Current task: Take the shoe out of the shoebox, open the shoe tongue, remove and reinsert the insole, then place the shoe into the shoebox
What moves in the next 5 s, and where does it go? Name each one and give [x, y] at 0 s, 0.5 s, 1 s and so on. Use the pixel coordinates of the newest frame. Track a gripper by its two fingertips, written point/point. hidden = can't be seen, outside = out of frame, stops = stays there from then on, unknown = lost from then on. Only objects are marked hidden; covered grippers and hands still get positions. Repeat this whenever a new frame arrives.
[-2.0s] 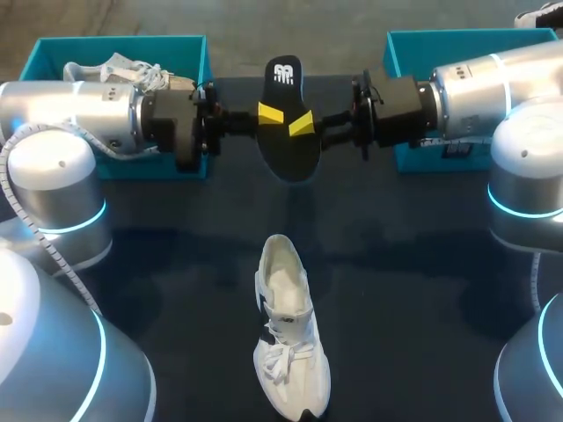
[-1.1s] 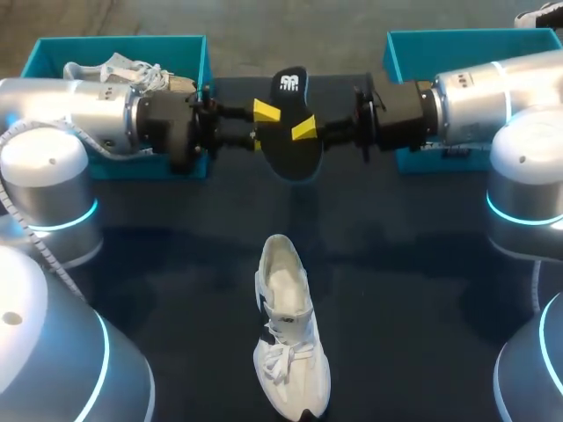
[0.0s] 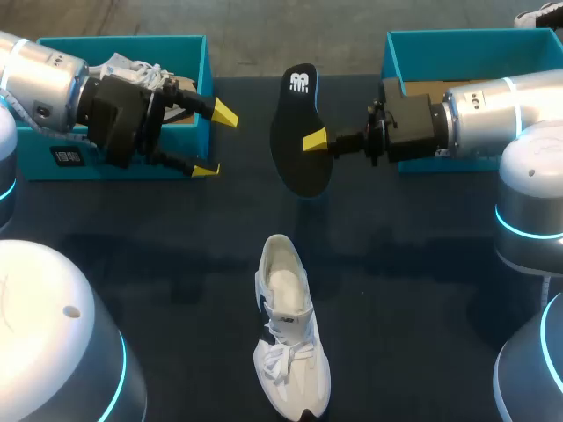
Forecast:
black insole with white logo: [301, 133] [315, 135] [316, 142] [315, 145] [313, 151] [309, 158] [302, 165] [294, 172] [296, 179] [296, 183] [296, 186]
robot's left gripper: [235, 125]/[218, 167] [225, 156]/[196, 203] [231, 175]/[193, 219] [228, 179]/[193, 224] [220, 215]/[201, 258] [215, 221]/[198, 263] [218, 239]/[204, 279] [229, 248]/[215, 289] [230, 257]/[218, 298] [234, 262]/[224, 304] [233, 262]/[224, 304]
robot's right gripper: [304, 147]/[304, 148] [318, 154]/[318, 155] [317, 163]/[318, 164] [318, 162]/[318, 162] [310, 181]/[311, 181] [308, 183]/[308, 183] [300, 193]/[301, 193] [293, 200]/[293, 199] [296, 207]/[296, 206] [297, 210]/[297, 210] [297, 214]/[297, 213]

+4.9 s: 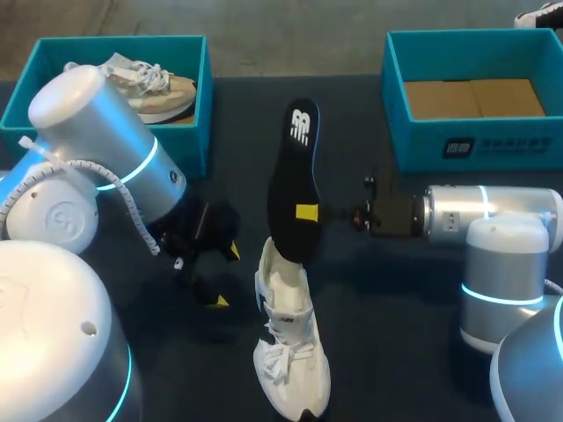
black insole with white logo: [296, 185] [296, 192] [287, 192] [279, 192] [273, 193] [271, 196] [272, 201] [274, 203] [275, 206] [275, 212] [275, 217]
robot's right gripper: [296, 212]/[296, 212] [296, 221]/[296, 220] [287, 222]/[287, 221] [280, 221]/[280, 221] [275, 222]/[275, 221] [274, 226]/[274, 226] [274, 232]/[274, 231] [278, 234]/[278, 233] [279, 236]/[279, 236] [277, 242]/[278, 241] [279, 247]/[279, 246]

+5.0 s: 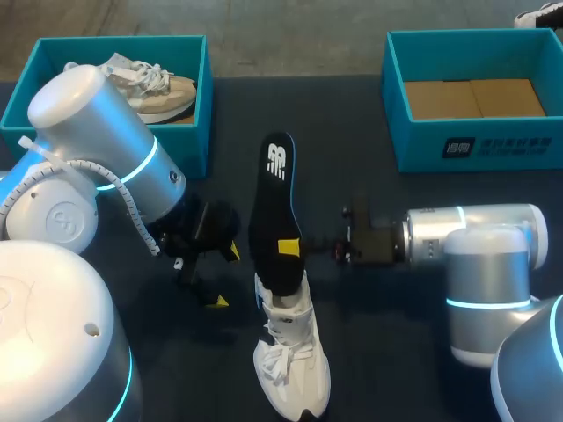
black insole with white logo: [275, 217] [277, 226] [277, 233] [278, 241] [279, 246] [278, 244] [278, 241] [279, 240] [280, 240] [280, 243] [279, 253]
robot's right gripper: [279, 247]/[279, 246] [279, 254]/[280, 254] [277, 264]/[278, 263] [278, 274]/[278, 274] [280, 280]/[280, 280] [278, 279]/[279, 277] [276, 274]/[277, 271] [274, 262]/[275, 258] [271, 254]/[272, 251] [270, 255]/[270, 254] [270, 267]/[270, 266]

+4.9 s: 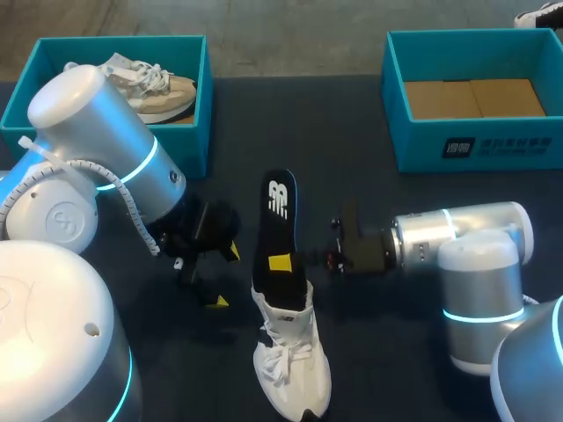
black insole with white logo: [279, 251] [279, 261] [282, 266] [285, 265] [286, 268] [286, 278] [287, 287] [287, 287] [287, 287] [286, 294] [286, 301]
robot's right gripper: [269, 264]/[270, 263] [270, 279]/[271, 279] [270, 283]/[271, 281] [269, 267]/[270, 264] [273, 261]/[273, 261] [272, 276]/[273, 276] [272, 285]/[272, 285] [271, 268]/[274, 265] [277, 259]/[279, 258] [275, 266]/[275, 266] [273, 279]/[273, 279]

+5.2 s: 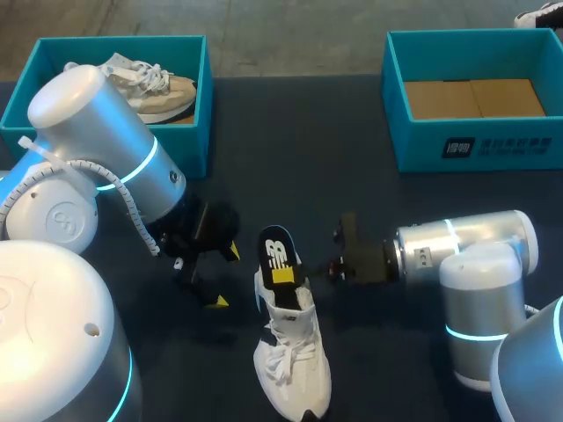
black insole with white logo: [286, 304] [286, 303] [286, 304] [287, 310] [287, 315] [288, 320] [288, 324] stops
robot's right gripper: [273, 278]/[273, 277] [274, 262]/[276, 261] [275, 260]/[276, 260] [274, 272]/[274, 272] [274, 277]/[275, 277] [274, 264]/[277, 262] [277, 267]/[277, 267] [279, 272]/[279, 272] [278, 259]/[289, 256] [283, 254]/[297, 251] [292, 252]/[304, 252]

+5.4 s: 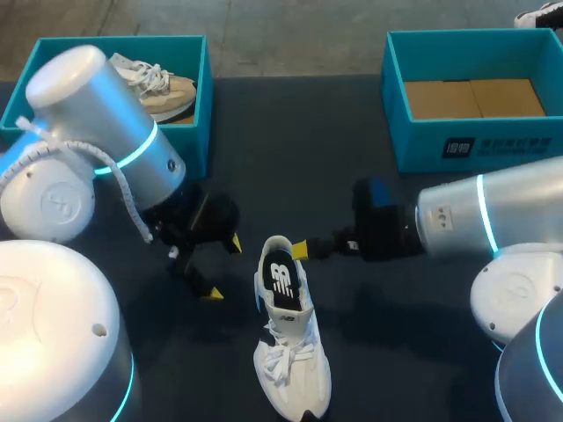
robot's left gripper: [235, 256]/[220, 298] [198, 229]/[176, 270] [166, 207]/[136, 245] [160, 194]/[130, 231] stops
robot's right gripper: [293, 254]/[294, 254] [288, 252]/[288, 252] [284, 259]/[284, 259] [271, 267]/[271, 267] [265, 266]/[265, 266] [265, 270]/[265, 270] [263, 269]/[263, 269] [267, 268]/[267, 268] [267, 268]/[267, 268] [268, 270]/[268, 270] [291, 265]/[291, 265]

